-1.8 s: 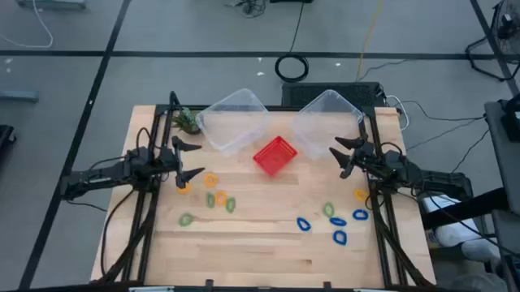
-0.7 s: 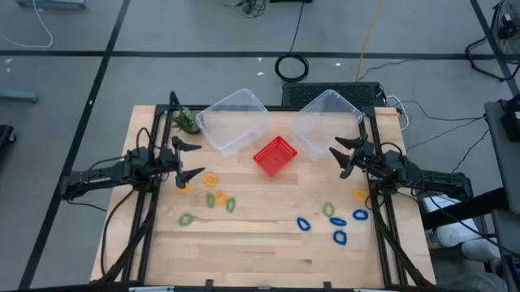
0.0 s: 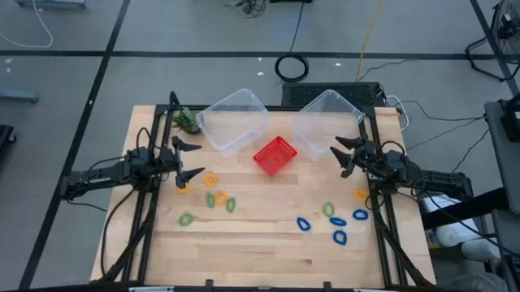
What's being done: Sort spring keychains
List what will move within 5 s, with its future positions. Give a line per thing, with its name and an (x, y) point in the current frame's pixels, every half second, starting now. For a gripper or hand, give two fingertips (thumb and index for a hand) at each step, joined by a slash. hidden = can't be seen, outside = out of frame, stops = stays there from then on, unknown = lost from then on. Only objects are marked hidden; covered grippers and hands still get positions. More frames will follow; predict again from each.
robot's right gripper: (330, 147)/(335, 138) (333, 136)/(341, 126) (332, 141)/(340, 129) (336, 153)/(343, 141) (344, 176)/(351, 163) (342, 191)/(351, 178) (340, 200)/(354, 191) (341, 201)/(356, 193) (334, 205)/(347, 198) (332, 204)/(345, 196) (329, 207)/(341, 198)

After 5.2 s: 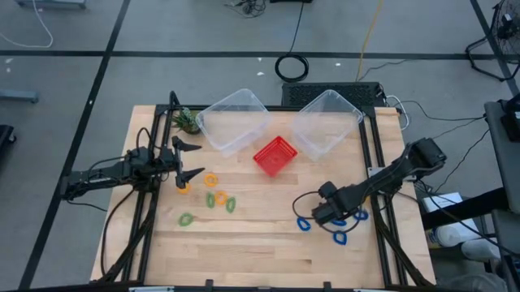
robot's right gripper: (329, 206)/(339, 199) (329, 205)/(334, 202) (330, 203)/(330, 203) (328, 199)/(328, 199) (341, 188)/(341, 188) (341, 185)/(341, 185) (334, 178)/(334, 178) (315, 169)/(315, 169) (295, 162)/(295, 162) (279, 153)/(279, 153) (271, 148)/(271, 148)

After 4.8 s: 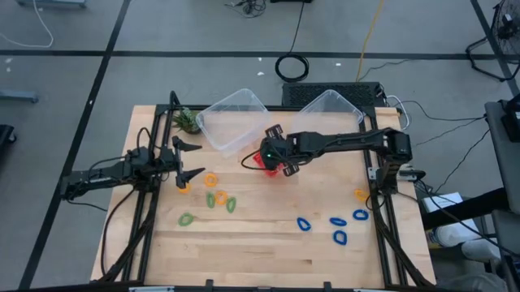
robot's right gripper: (274, 149)/(274, 149) (269, 150)/(269, 150) (269, 158)/(268, 156) (272, 162)/(267, 152) (272, 161)/(267, 151) (277, 165)/(278, 152) (292, 177)/(298, 164) (309, 193)/(315, 181) (334, 194)/(342, 183) (344, 202)/(351, 192) (336, 213)/(342, 203)

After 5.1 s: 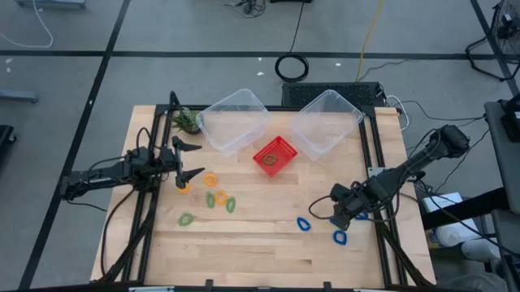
robot's right gripper: (336, 215)/(341, 206) (334, 221)/(337, 211) (333, 226)/(335, 216) (334, 224)/(336, 216) (336, 219)/(336, 218) (336, 212)/(336, 212) (343, 195)/(343, 195) (343, 182)/(343, 182) (334, 164)/(334, 163) (326, 145)/(326, 145) (327, 120)/(327, 120)

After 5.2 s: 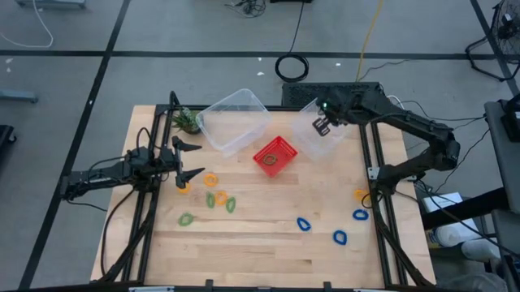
blue spring keychain: hidden hidden hidden (341, 110) (337, 120) (333, 123) (330, 124) stops
human hand: outside outside outside (370, 288)/(364, 277) (362, 285)/(356, 273) (361, 285)/(354, 273) outside outside outside outside outside
robot's right gripper: (330, 111)/(330, 111) (335, 94)/(335, 94) (340, 91)/(340, 91) (335, 103)/(335, 103) (330, 116)/(330, 116) (327, 118)/(333, 114) (325, 119)/(335, 112) (331, 126)/(342, 117) (335, 137)/(346, 129) (335, 160)/(345, 151) (339, 191)/(348, 180)

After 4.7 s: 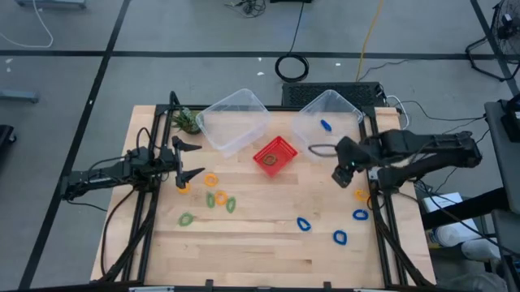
robot's right gripper: (335, 171)/(344, 161) (343, 204)/(351, 193) (351, 232)/(361, 221) (346, 238)/(355, 226) (340, 236)/(347, 224) (339, 235)/(345, 226) (342, 230)/(342, 230) (336, 222)/(336, 222) (332, 207)/(332, 207) (334, 181)/(335, 181) (330, 155)/(330, 155)

